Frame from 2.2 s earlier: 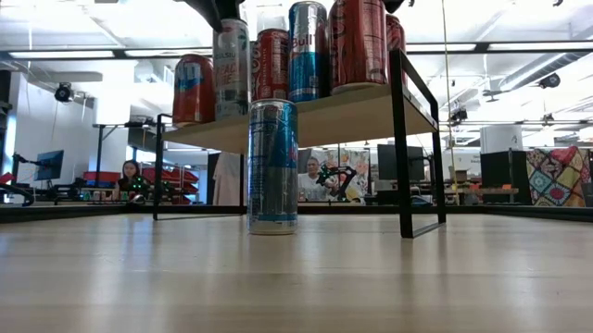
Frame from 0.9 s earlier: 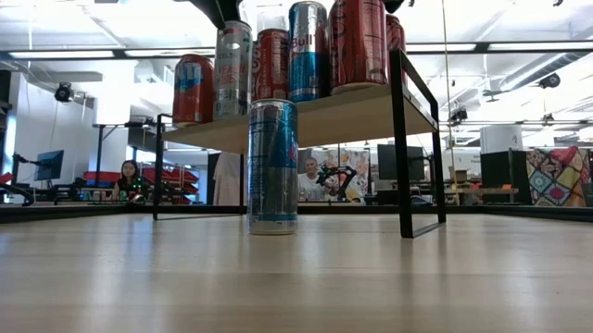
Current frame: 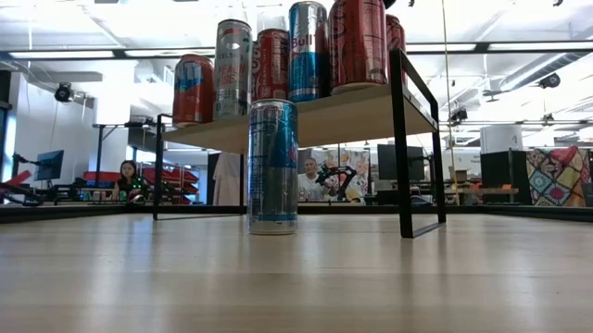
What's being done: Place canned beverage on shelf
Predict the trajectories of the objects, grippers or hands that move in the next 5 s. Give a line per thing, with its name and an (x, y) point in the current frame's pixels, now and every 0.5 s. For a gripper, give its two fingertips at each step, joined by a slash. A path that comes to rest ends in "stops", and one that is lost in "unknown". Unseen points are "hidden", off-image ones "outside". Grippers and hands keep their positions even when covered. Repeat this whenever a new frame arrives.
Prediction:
robot's left gripper: outside outside outside outside (204, 5)/(205, 3) (217, 22)/(217, 22) (223, 37)/(223, 37) (222, 38)/(222, 38) (220, 40)/(220, 40) (218, 15)/(218, 15) outside
robot's right gripper: outside outside outside outside outside (253, 10)/(253, 10) (255, 28)/(255, 28) (255, 29)/(255, 29) (260, 29)/(260, 29) (260, 25)/(260, 25) (264, 13)/(264, 13)

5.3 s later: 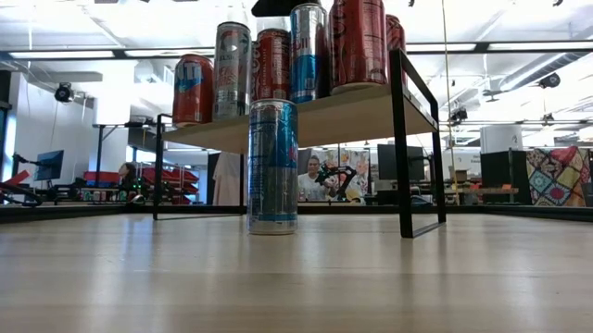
robot's left gripper: outside outside (206, 1)/(206, 1) (220, 10)/(220, 10) (221, 18)/(221, 18) (222, 19)/(222, 19) (222, 22)/(222, 22) (220, 4)/(220, 4) outside outside outside
robot's right gripper: (257, 14)/(257, 14) (250, 15)/(251, 16) (250, 17)/(250, 17) (249, 23)/(249, 23) (247, 21)/(247, 22) (245, 22)/(245, 22) (244, 20)/(244, 20) (261, 14)/(261, 14) (266, 23)/(266, 23) (262, 32)/(262, 32) (265, 41)/(265, 41)

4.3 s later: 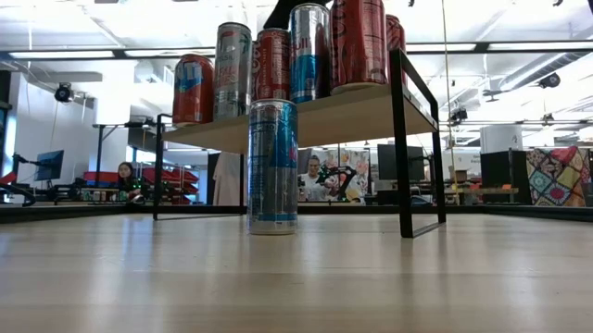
robot's right gripper: (269, 29)/(269, 29) (263, 37)/(263, 37) (266, 44)/(266, 44) (268, 43)/(268, 43) (263, 39)/(263, 39) (265, 44)/(265, 44) (269, 42)/(269, 42) (265, 35)/(265, 35) (262, 43)/(262, 43) (264, 43)/(264, 43) (264, 38)/(264, 38)

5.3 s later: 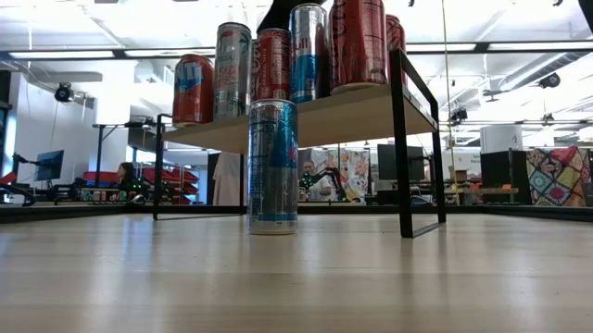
robot's right gripper: (262, 34)/(262, 34) (264, 41)/(264, 41) (267, 41)/(267, 41) (273, 36)/(273, 36) (288, 47)/(288, 47) (287, 33)/(287, 33) (296, 18)/(296, 18) (287, 13)/(287, 13) (276, 5)/(276, 5) outside outside

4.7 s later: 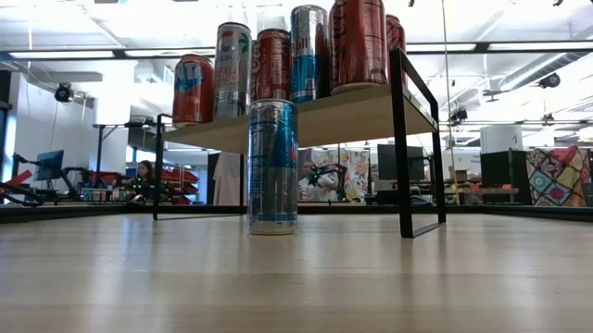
blue and silver Red Bull can: (272, 166) (272, 166) (272, 166) (272, 166) (272, 166) (272, 166) (272, 166) (272, 166) (272, 166) (274, 164) (248, 70)
robot's left gripper: outside outside outside outside (222, 29)/(222, 29) (243, 104)/(243, 103) (244, 137)/(259, 130) (257, 163)/(282, 159) (268, 166)/(291, 162) (273, 161)/(287, 157) (258, 82)/(259, 61)

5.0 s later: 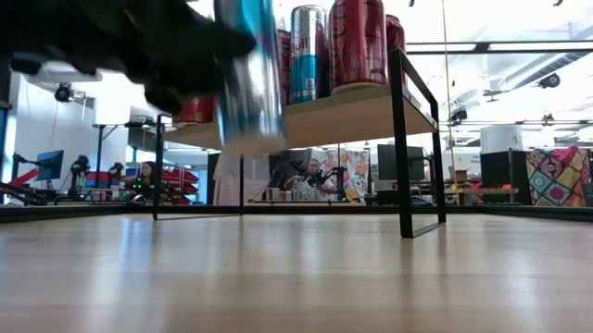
blue and silver Red Bull can: (248, 70) (248, 1) (257, 0) (261, 0) (264, 0) (266, 0) (271, 0) (278, 0) (285, 0) hidden hidden
robot's left gripper: (258, 82)/(259, 61) outside outside outside outside outside outside outside outside outside outside

